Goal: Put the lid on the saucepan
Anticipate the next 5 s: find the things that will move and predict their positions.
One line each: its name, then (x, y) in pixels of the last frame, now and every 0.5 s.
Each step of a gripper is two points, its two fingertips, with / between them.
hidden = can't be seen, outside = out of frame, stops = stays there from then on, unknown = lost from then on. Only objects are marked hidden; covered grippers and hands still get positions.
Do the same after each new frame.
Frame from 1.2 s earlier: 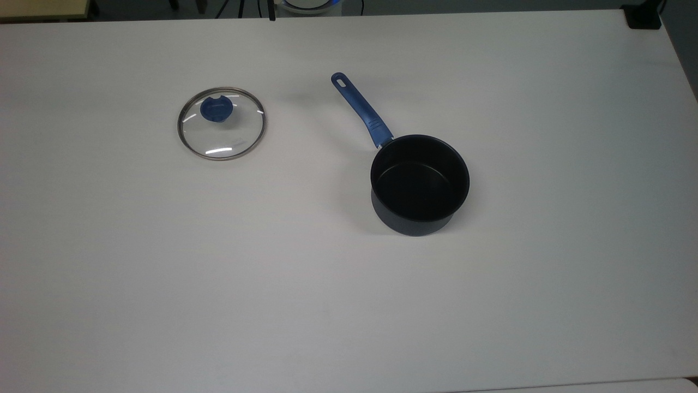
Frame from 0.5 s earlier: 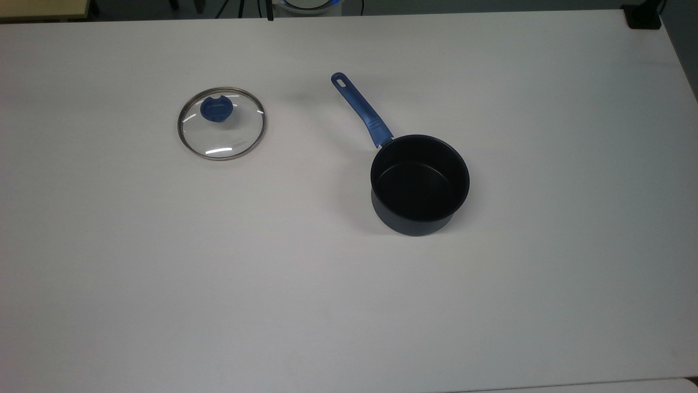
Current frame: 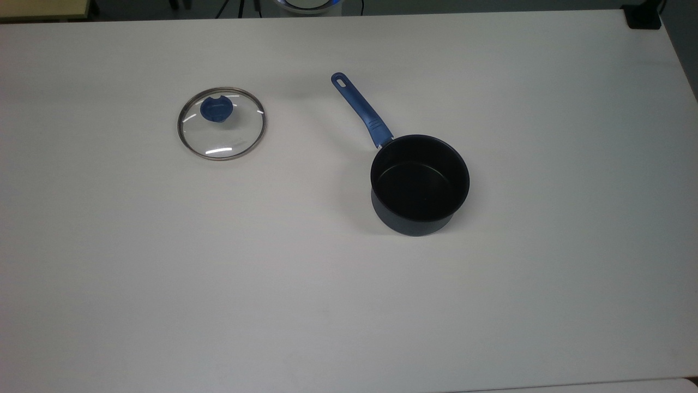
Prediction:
glass lid with blue knob: (221, 122) (221, 122) (221, 122) (223, 122) (224, 122) (245, 124) (337, 141) (416, 171) (423, 175) stops
gripper: (190, 9)/(253, 8) (175, 70)/(227, 67) (199, 112)/(245, 111) (204, 116)/(242, 116) (210, 120)/(241, 120) (212, 115)/(246, 116) (324, 126)/(363, 132) (407, 160)/(444, 165) (409, 163)/(446, 169) (405, 161)/(457, 169) (354, 115)/(410, 130)

